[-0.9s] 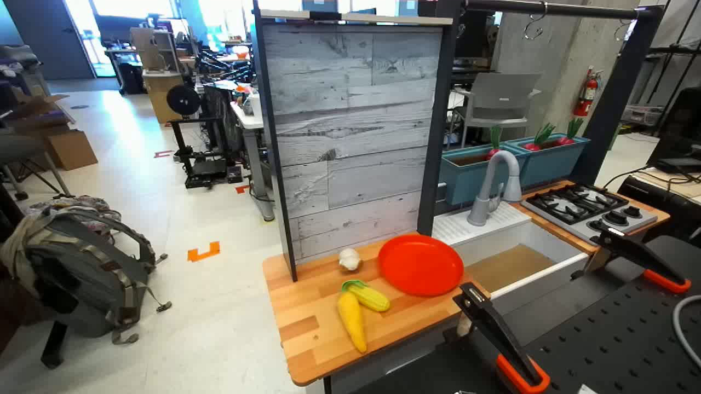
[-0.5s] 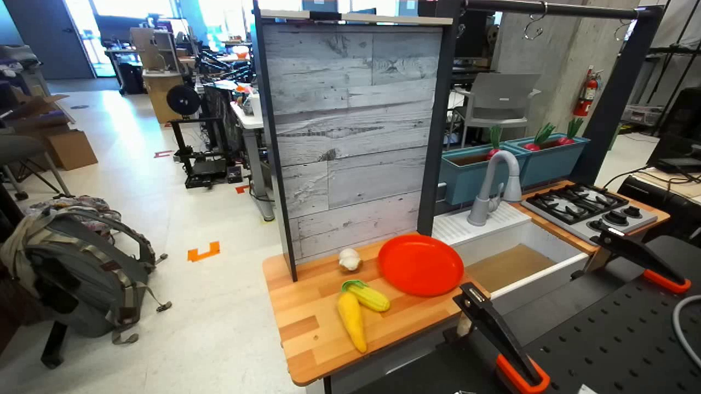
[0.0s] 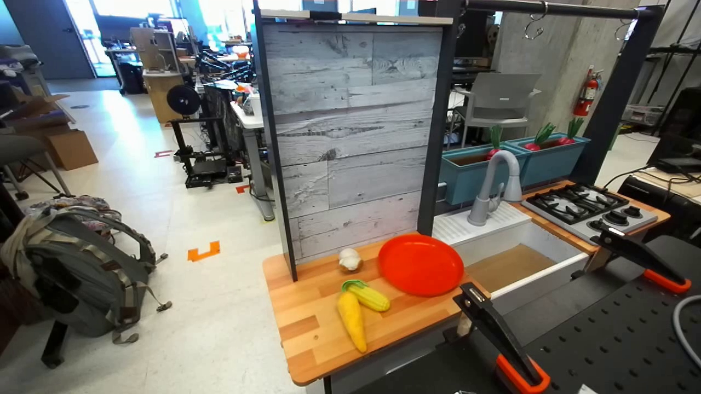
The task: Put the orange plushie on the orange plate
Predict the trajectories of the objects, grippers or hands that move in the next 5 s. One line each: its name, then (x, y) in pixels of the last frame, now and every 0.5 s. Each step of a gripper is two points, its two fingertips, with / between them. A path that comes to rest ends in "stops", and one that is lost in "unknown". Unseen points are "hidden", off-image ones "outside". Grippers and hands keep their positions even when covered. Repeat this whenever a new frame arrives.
gripper: outside (658, 74)/(641, 92) (558, 167)/(541, 191) (490, 223)/(473, 251) (440, 237)/(420, 263) (411, 258)/(390, 285) (397, 266)/(374, 293) (397, 266)/(374, 293) (381, 268)/(350, 292) (369, 284)/(333, 309) (369, 302)/(333, 328)

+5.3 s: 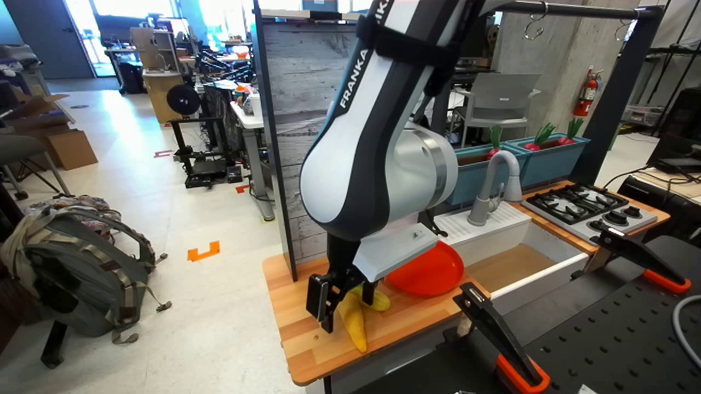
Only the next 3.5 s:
orange carrot plushie: (352, 316) (349, 320) (336, 327) (345, 314) (382, 277) (425, 235) (425, 244) (422, 255)
gripper: (366, 303)/(329, 328) (353, 312)/(334, 325) (335, 323)/(331, 326) (336, 315)/(332, 318) (375, 257)/(371, 260) (423, 230)/(419, 232) (431, 237)/(428, 238) (420, 253)/(416, 254)

